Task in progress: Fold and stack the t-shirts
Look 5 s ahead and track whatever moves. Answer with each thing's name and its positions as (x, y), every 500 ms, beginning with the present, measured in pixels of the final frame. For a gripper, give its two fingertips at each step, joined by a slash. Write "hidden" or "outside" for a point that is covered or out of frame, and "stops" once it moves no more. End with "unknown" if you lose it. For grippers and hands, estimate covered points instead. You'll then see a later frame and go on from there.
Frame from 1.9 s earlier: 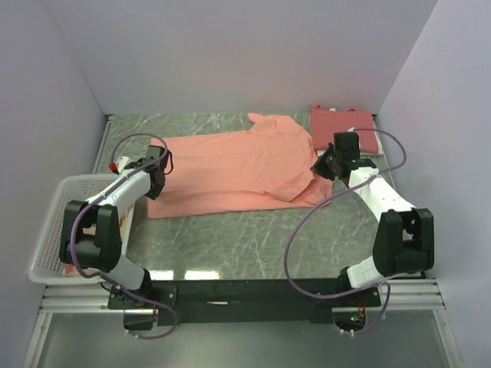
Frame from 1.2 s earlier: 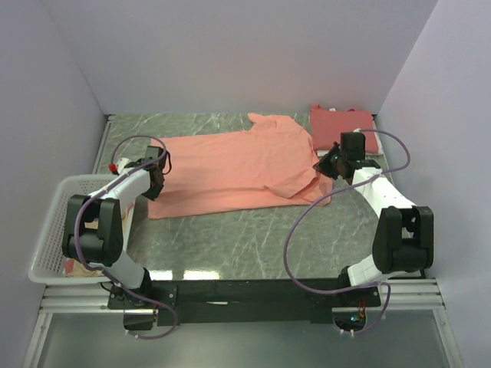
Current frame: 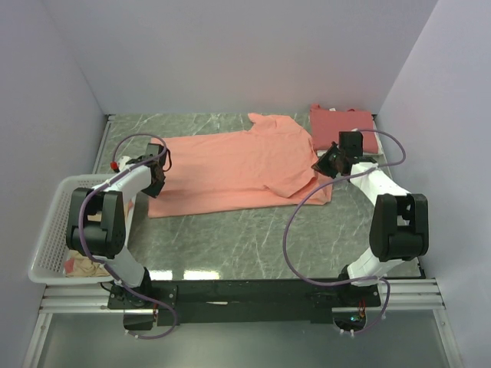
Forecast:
robot's left gripper: (154, 192)/(154, 192) (154, 191)/(154, 191) (154, 190)/(154, 190) (152, 188)/(157, 179) (159, 190)/(163, 185) (165, 201)/(168, 197) stops
robot's right gripper: (313, 167)/(313, 167) (316, 162)/(316, 162) (315, 164)/(315, 164) (310, 152)/(318, 160) (320, 173)/(329, 181) (323, 186)/(332, 192) (322, 184)/(328, 188) (319, 184)/(324, 187) (324, 182)/(324, 182) (325, 187)/(328, 188) (305, 174)/(316, 178)

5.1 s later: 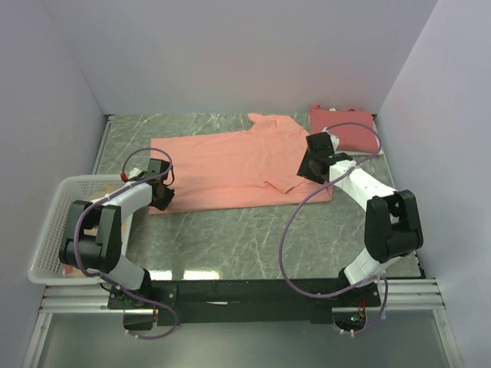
robot's left gripper: (166, 205)/(168, 201) (166, 205)/(168, 201) (165, 205)/(168, 201) (165, 205)/(168, 201) (165, 204)/(168, 201) (167, 200)/(172, 192) (160, 205)/(168, 193) (152, 217)/(158, 207) (154, 214)/(157, 208) (155, 210)/(155, 210) (155, 209)/(155, 209)
robot's right gripper: (303, 174)/(313, 178) (288, 184)/(297, 191) (284, 186)/(288, 188) (279, 173)/(279, 173) (267, 163)/(274, 166) (270, 156)/(282, 161) (306, 177)/(317, 183) (314, 187)/(323, 195) (320, 190)/(330, 198) (322, 191)/(332, 200) (324, 196)/(331, 204)

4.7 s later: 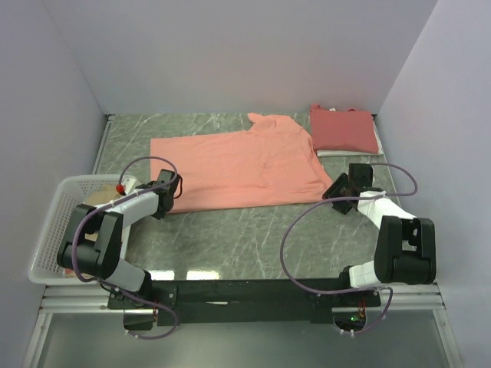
salmon pink t-shirt: (241, 166) (241, 166) (244, 174) (247, 182) (248, 192) stops
robot's left gripper: (155, 210)/(155, 210) (155, 209)/(155, 209) (152, 207)/(152, 207) (149, 218)/(149, 218) (150, 233)/(150, 232) (147, 197)/(155, 186) (155, 158)/(160, 153) stops
robot's right gripper: (324, 197)/(333, 206) (326, 198)/(328, 200) (332, 195)/(332, 195) (339, 212)/(339, 212) (339, 224)/(342, 230) (329, 193)/(344, 209) (313, 148)/(329, 157) (304, 148)/(319, 155) (300, 148)/(314, 155) stops

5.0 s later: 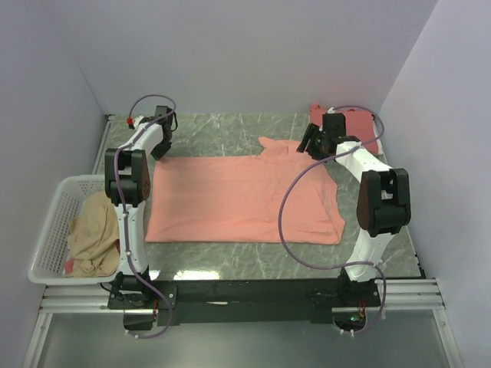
salmon pink t-shirt: (246, 195) (246, 195) (246, 195) (246, 195) (246, 195) (247, 195) (247, 196) (246, 200) (246, 205) (246, 210) (246, 210)
robot's left gripper: (157, 160)/(160, 156) (159, 159)/(159, 159) (160, 161)/(160, 161) (161, 161)/(161, 161) (162, 161)/(162, 161) (162, 161)/(162, 161) (157, 159)/(157, 159) (152, 162)/(152, 162) (147, 173)/(147, 173) (149, 184)/(149, 184) (148, 184)/(148, 184)
robot's right gripper: (297, 150)/(311, 156) (296, 153)/(309, 158) (303, 153)/(315, 156) (305, 153)/(315, 155) (309, 156)/(311, 156) (314, 149)/(314, 149) (317, 156)/(317, 156) (323, 160)/(323, 160) (325, 174)/(325, 174) (324, 190)/(324, 190) (324, 191)/(324, 191)

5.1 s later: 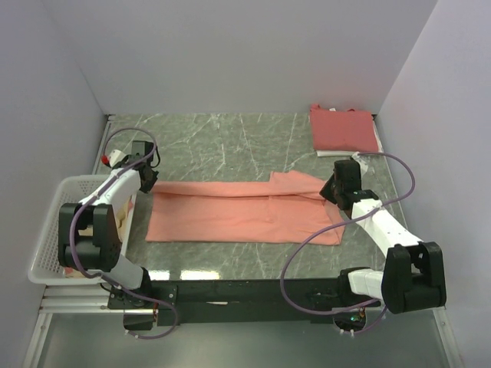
robot's left gripper: (148, 185)/(148, 185) (150, 191)/(150, 191) (149, 196)/(152, 191) (150, 195)/(154, 189) (171, 192)/(175, 187) (174, 193)/(178, 188) (174, 193)/(179, 188) (176, 193)/(180, 189) (175, 194)/(180, 190) (176, 194)/(180, 190) (190, 190)/(197, 185)
robot's right gripper: (325, 191)/(325, 191) (327, 196)/(327, 196) (323, 196)/(331, 201) (312, 170)/(323, 176) (279, 167)/(290, 169) (272, 173)/(279, 173) (274, 174)/(274, 174) (281, 173)/(281, 173) (286, 192)/(286, 192) (280, 215)/(280, 215) (283, 196)/(295, 200)

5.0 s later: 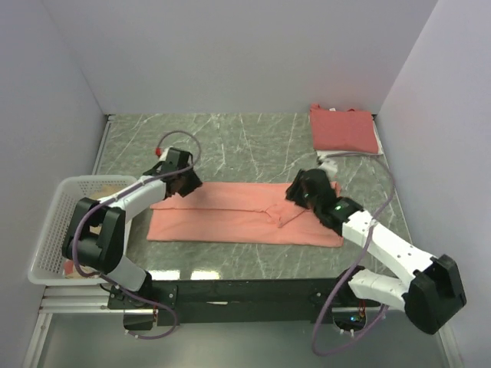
robot's left gripper: (194, 189)/(201, 184) (268, 204)/(277, 204) (278, 215)/(287, 217) (278, 219)/(284, 220) (280, 219)/(280, 219) (280, 218)/(280, 218) (277, 212)/(277, 212) (273, 205)/(273, 205) (271, 203)/(271, 203) (277, 199)/(278, 199) (265, 215)/(271, 216)
robot's right gripper: (288, 190)/(300, 195) (313, 178)/(321, 184) (310, 175)/(318, 180) (309, 178)/(317, 183) (312, 183)/(319, 188) (312, 191)/(318, 194) (315, 190)/(315, 190) (313, 201)/(313, 201) (313, 208)/(313, 208) (317, 214)/(317, 214) (313, 220)/(321, 225)

